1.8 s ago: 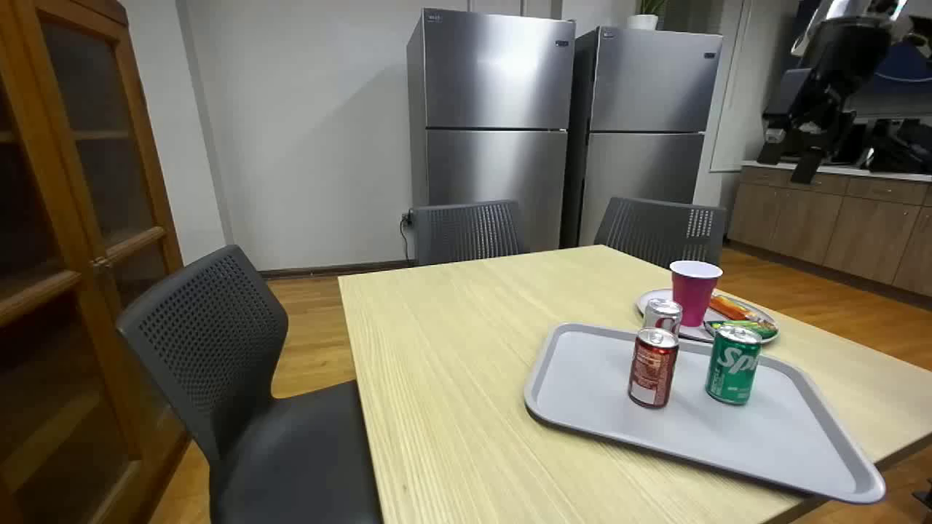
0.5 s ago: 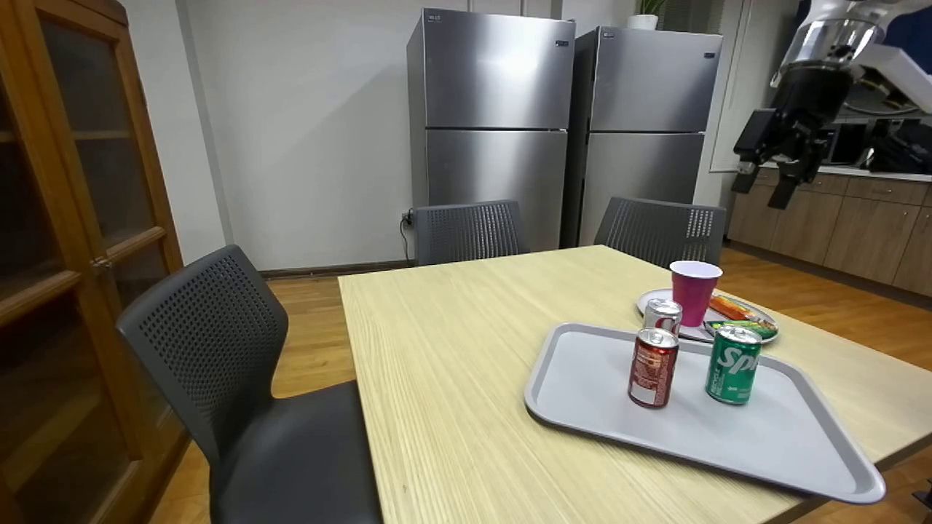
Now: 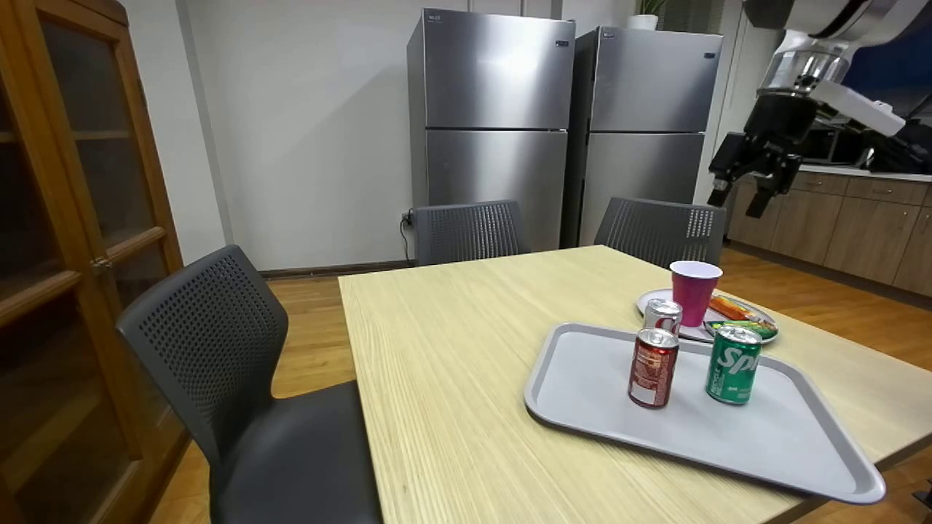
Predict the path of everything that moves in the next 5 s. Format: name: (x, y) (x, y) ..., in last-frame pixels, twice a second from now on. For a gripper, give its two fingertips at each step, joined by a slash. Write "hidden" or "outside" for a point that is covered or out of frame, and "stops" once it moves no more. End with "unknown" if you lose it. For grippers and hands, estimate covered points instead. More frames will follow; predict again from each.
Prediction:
gripper: (751, 216)/(718, 208) (727, 227)/(695, 222) (712, 235)/(680, 232) (712, 236)/(680, 233) (709, 241)/(677, 240) (700, 254)/(668, 255) (701, 265)/(667, 268) (694, 268)/(659, 270) (691, 271)/(658, 274) (680, 278)/(666, 279) (678, 275)/(676, 276)

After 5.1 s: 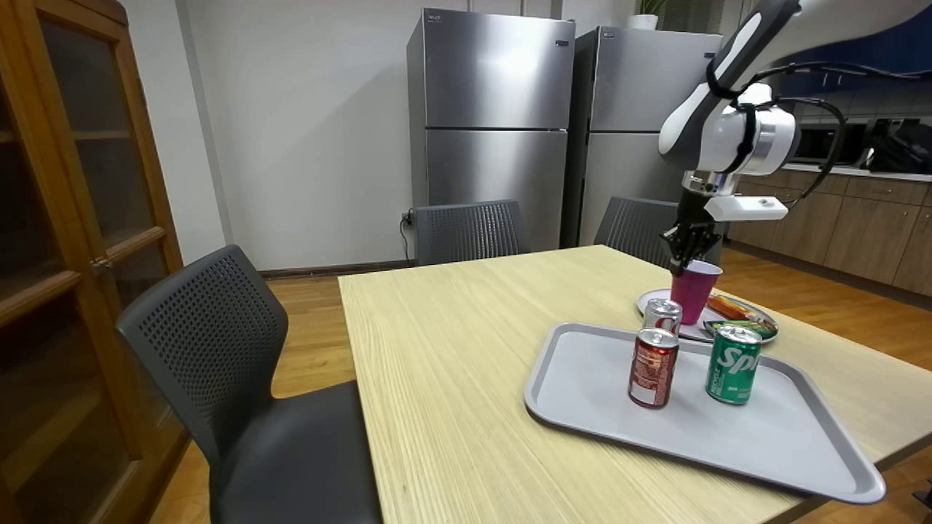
magenta plastic cup: (693, 291) (689, 287) (674, 271) (650, 275) (635, 279) (634, 280) (634, 286) (633, 293) stops
gripper: (678, 275)/(677, 275) (679, 269)/(677, 269) (665, 253)/(663, 253) (641, 257)/(639, 257) (623, 262)/(622, 263) (622, 264)/(621, 265) (624, 271)/(623, 272) (623, 277)/(622, 278) (629, 276)/(619, 281) (638, 258)/(612, 271) (647, 248)/(615, 257)

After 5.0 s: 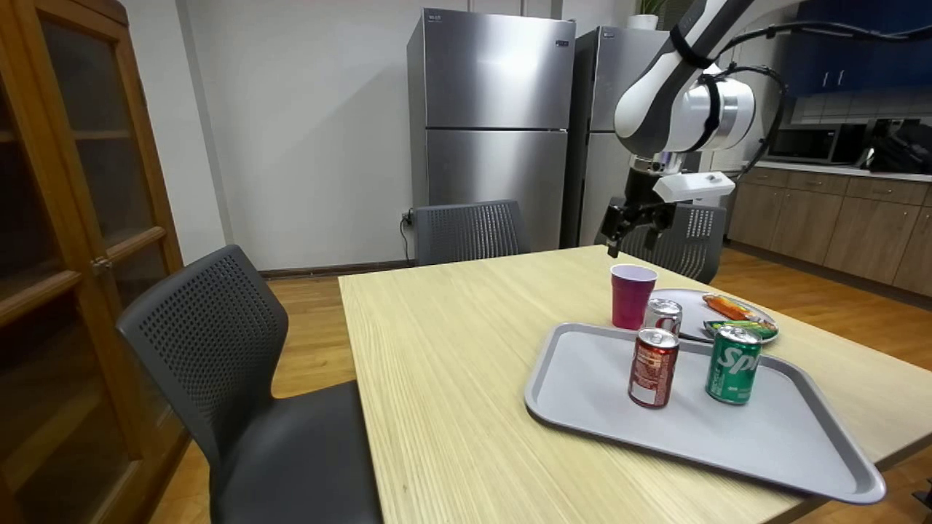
gripper: (647, 248)/(615, 257) (678, 242)/(643, 248) (690, 245)/(652, 249) (690, 246)/(652, 250) (713, 247)/(669, 248) (746, 256)/(695, 254) (756, 278)/(702, 272) (751, 290)/(698, 282) (752, 292)/(700, 284) (752, 309)/(701, 296) (753, 320)/(705, 306)

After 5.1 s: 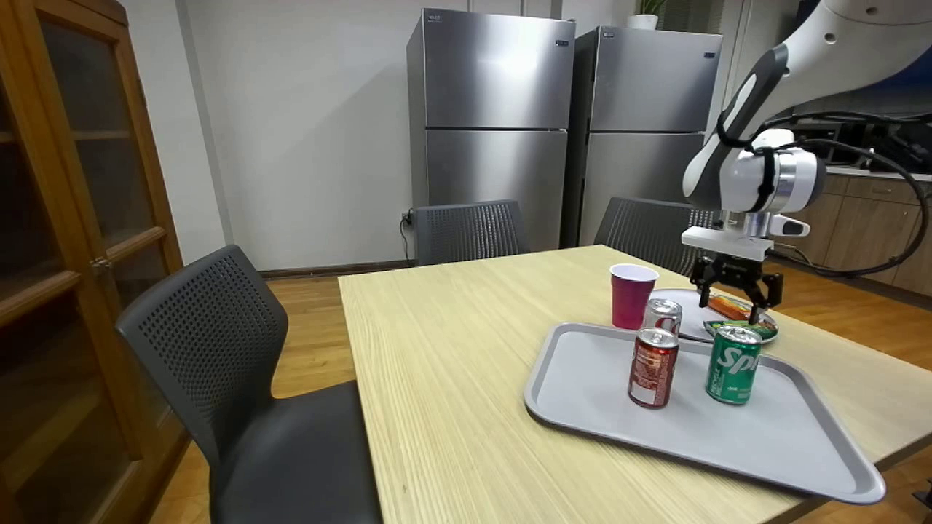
green snack bar: (741, 330) (741, 330) (739, 328) (736, 326) (747, 319) (759, 312) (772, 304) (796, 317) (811, 330) (817, 342) (819, 350)
gripper: (753, 323)/(706, 308) (753, 330)/(707, 315) (747, 332)/(711, 320) (738, 331)/(718, 325) (750, 329)/(729, 322) (759, 313)/(738, 307) (776, 309)/(753, 303) (804, 320)/(780, 314) (816, 336)/(790, 328) (824, 349)/(797, 341) (829, 356)/(797, 347)

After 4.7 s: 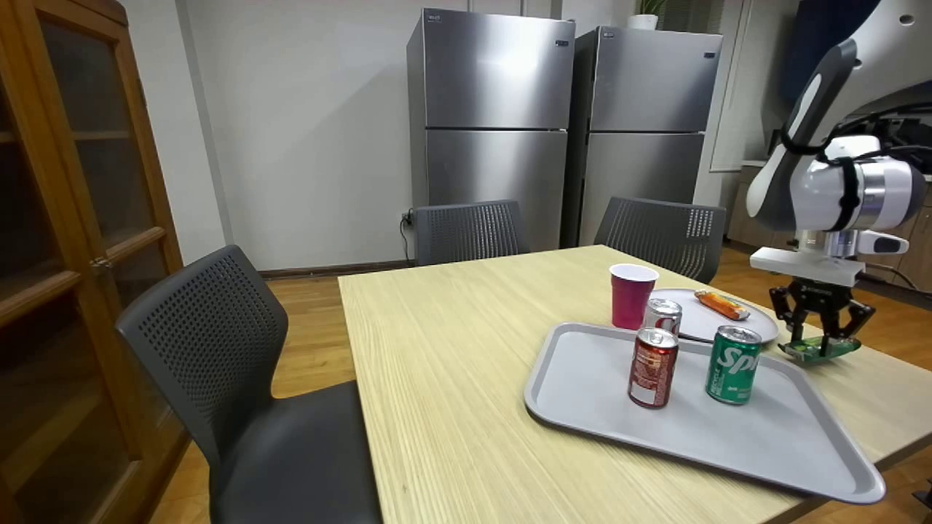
gripper: (826, 354)/(799, 346) (837, 351)/(790, 338) (843, 330)/(781, 315) (843, 321)/(779, 315) (844, 318)/(781, 314) (843, 319)/(780, 315) (818, 311)/(760, 308) (793, 302)/(745, 301) (776, 299)/(737, 301) (761, 300)/(726, 303) (748, 304)/(714, 307)

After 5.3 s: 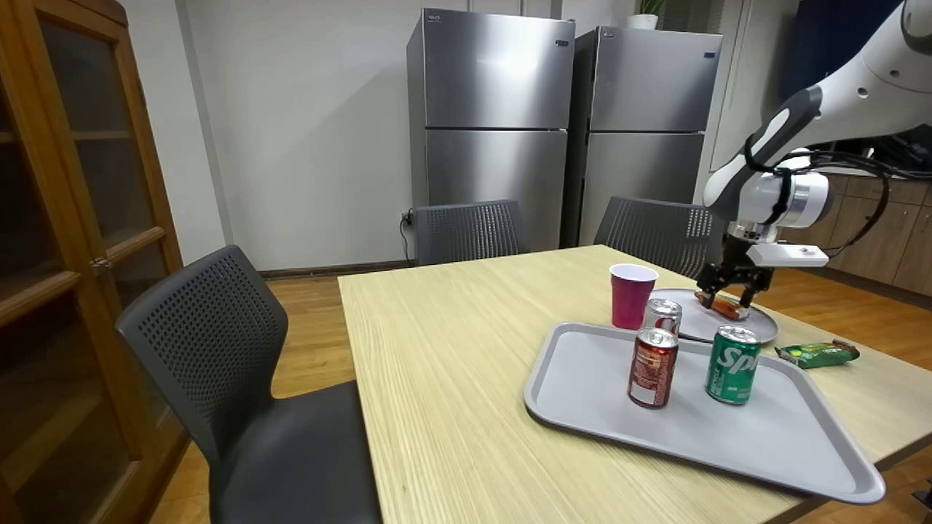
orange snack bar: (721, 306) (721, 306) (721, 306) (721, 302) (722, 291) (736, 284) (759, 289) (782, 297) (802, 306) (809, 317) (810, 323)
gripper: (743, 306)/(709, 308) (739, 304)/(706, 306) (729, 309)/(713, 310) (728, 307)/(713, 308) (730, 296)/(715, 297) (745, 287)/(729, 288) (767, 293)/(750, 293) (792, 300)/(773, 300) (813, 311)/(793, 311) (820, 322)/(799, 322) (820, 325)/(799, 325)

